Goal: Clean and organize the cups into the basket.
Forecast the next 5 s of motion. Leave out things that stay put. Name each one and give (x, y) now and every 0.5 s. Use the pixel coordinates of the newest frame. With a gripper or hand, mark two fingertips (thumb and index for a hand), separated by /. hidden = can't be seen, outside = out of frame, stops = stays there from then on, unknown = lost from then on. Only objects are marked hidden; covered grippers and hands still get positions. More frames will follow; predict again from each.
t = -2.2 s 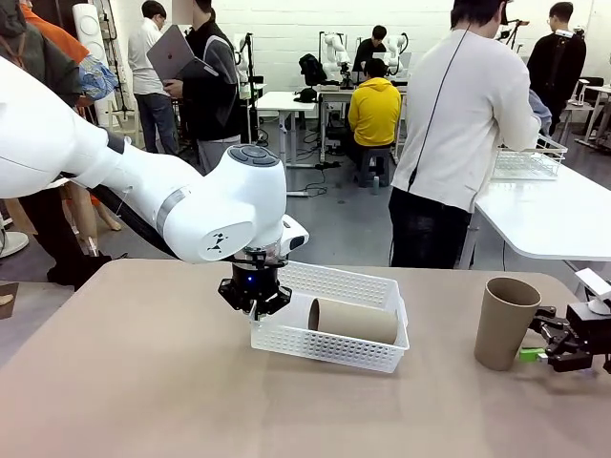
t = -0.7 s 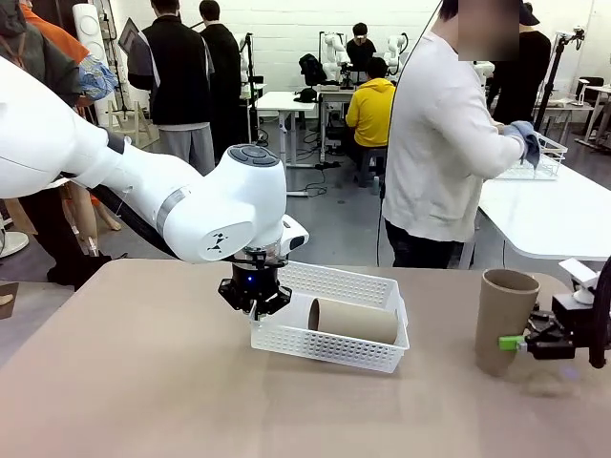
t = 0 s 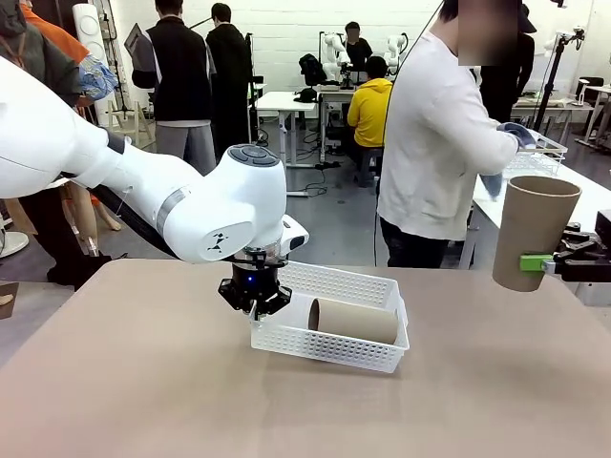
brown cup: (534, 233) (531, 235) (438, 242) (362, 251) (356, 267) (353, 282) (353, 295) (353, 302) stops
blue cloth: (506, 155) (516, 149) hidden hidden (506, 164) (506, 164) (506, 164) (516, 170) hidden hidden (537, 167)
hand on the right: (519, 133)/(531, 137) (528, 133)/(538, 137) outside outside outside outside outside outside outside outside (531, 156)/(542, 160)
robot's right gripper: (509, 242)/(520, 261) (506, 244)/(518, 263) (418, 241)/(420, 255) (368, 267)/(368, 280) (359, 275)/(364, 290) (357, 296)/(363, 311) (353, 296)/(362, 313) (355, 284)/(364, 301) (419, 241)/(440, 262) (515, 270)/(539, 297) (541, 279)/(556, 302)

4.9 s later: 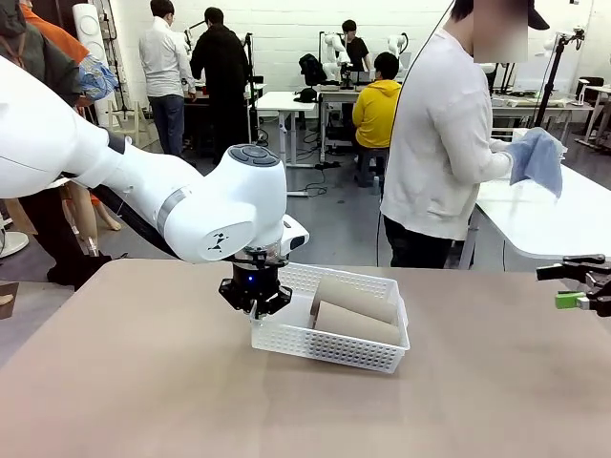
light green cup: hidden (546, 143) (538, 153) (513, 237) (504, 295) (498, 330) (498, 330) (498, 330) (497, 330) stops
blue cloth: (536, 161) (540, 192) (542, 212) (542, 212) (542, 212) (542, 211) (541, 209) (541, 206) (546, 194) (560, 167) (544, 196)
hand on the left: (523, 139)/(533, 144) (544, 119)/(553, 132) (532, 132)/(559, 145) (551, 188)/(572, 187) (543, 190)/(563, 191) (538, 192)/(558, 194) outside outside outside (576, 103)/(579, 112) (520, 150)/(524, 152)
hand on the right: (527, 150)/(538, 153) (548, 179)/(557, 187) (541, 156)/(552, 160) (502, 244)/(512, 258) (484, 293)/(480, 322) (481, 301)/(471, 335) (501, 248)/(497, 273) (521, 195)/(523, 210) (553, 151)/(559, 159) (604, 122)/(609, 128) (561, 179)/(564, 188)
robot's right gripper: (538, 276)/(555, 300) (541, 281)/(553, 303) (541, 278)/(554, 300) (541, 278)/(554, 300) (541, 278)/(554, 300) (541, 278)/(554, 300) (529, 303)/(542, 327) (514, 331)/(532, 357) (501, 324)/(519, 353) (488, 323)/(507, 352) (479, 331)/(502, 361)

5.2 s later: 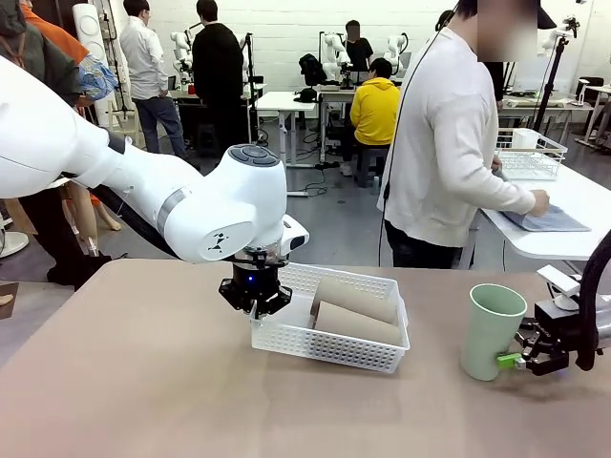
light green cup: (493, 331) (492, 331) (494, 317) (512, 254) (530, 191) (518, 199) (457, 220) (394, 278) (375, 282) (366, 280) (363, 287)
blue cloth: (537, 208) (534, 208) (535, 210) (531, 209) (531, 211) (533, 213) (538, 216) (545, 218) stops
hand on the left: (497, 169)/(502, 168) outside outside (495, 190)/(494, 196) outside outside outside outside (519, 193)/(525, 191) stops
hand on the right: (543, 202)/(545, 212) (582, 218)/(586, 222) (567, 203)/(574, 203) (523, 192)/(529, 197) outside outside (575, 218)/(590, 222) (569, 227)/(583, 230) (565, 230)/(577, 236) stops
robot's right gripper: (473, 333)/(497, 363) (467, 337)/(488, 364) (468, 338)/(487, 362) (494, 260)/(504, 277) (509, 209)/(516, 220) (509, 214)/(516, 226) (441, 234)/(446, 255) (394, 297)/(401, 317) (388, 287)/(395, 305) (377, 288)/(385, 305) (374, 293)/(383, 311)

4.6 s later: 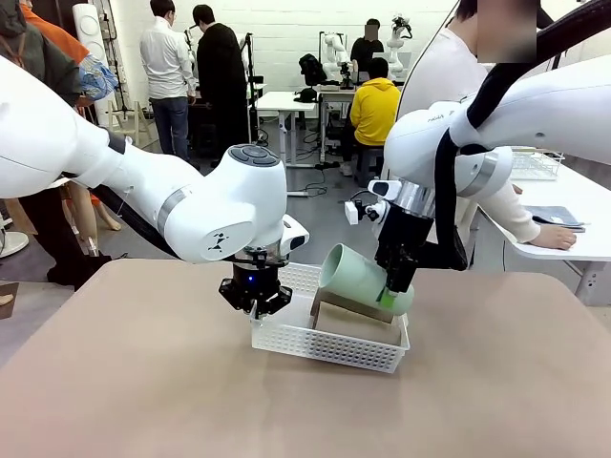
light green cup: (365, 280) (363, 289) (361, 294) stops
robot's right gripper: (376, 289)/(383, 306) (373, 291)/(383, 311) (371, 285)/(381, 305) (384, 245)/(395, 266) (470, 201)/(493, 228) (552, 226)/(586, 258) (533, 243)/(554, 270) (535, 241)/(559, 269) (536, 241)/(559, 269) (536, 241)/(559, 269) (582, 265)/(608, 256)

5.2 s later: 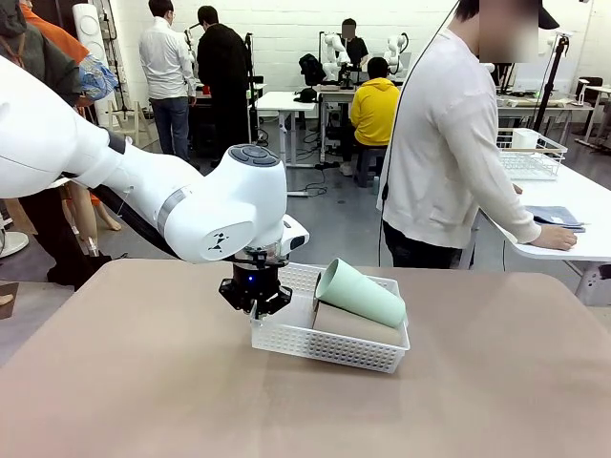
brown cup: (353, 302) (353, 302) (353, 302) (293, 297) (217, 295) (185, 296) (167, 298) (160, 300) stops
brown cup: (355, 326) (355, 326) (355, 326) (288, 321) (203, 320) (167, 322) (150, 325) (145, 327) stops
light green cup: (360, 293) (360, 293) (360, 293) (297, 287) (220, 285) (184, 286) (164, 288) (158, 291) stops
white plastic basket: (330, 317) (330, 317) (330, 317) (263, 306) (180, 302) (145, 306) (128, 311) (123, 316) (122, 319) stops
robot's left gripper: (257, 322)/(255, 322) (257, 322)/(255, 322) (257, 322)/(255, 322) (204, 312)/(202, 311) (97, 296)/(94, 295) (76, 307)/(73, 307) (47, 322)/(44, 321) (63, 329)/(22, 326) (61, 319)/(26, 318) (72, 311)/(22, 309) (73, 273)/(17, 270)
robot's right gripper: (606, 276)/outside outside stops

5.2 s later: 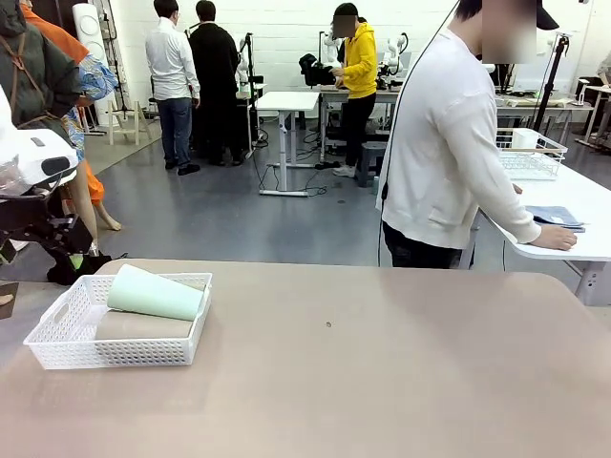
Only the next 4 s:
robot's left gripper: (73, 264)/(12, 259) (77, 267)/(13, 260) (75, 266)/(11, 260) (75, 266)/(11, 260) (45, 250)/outside outside outside outside outside

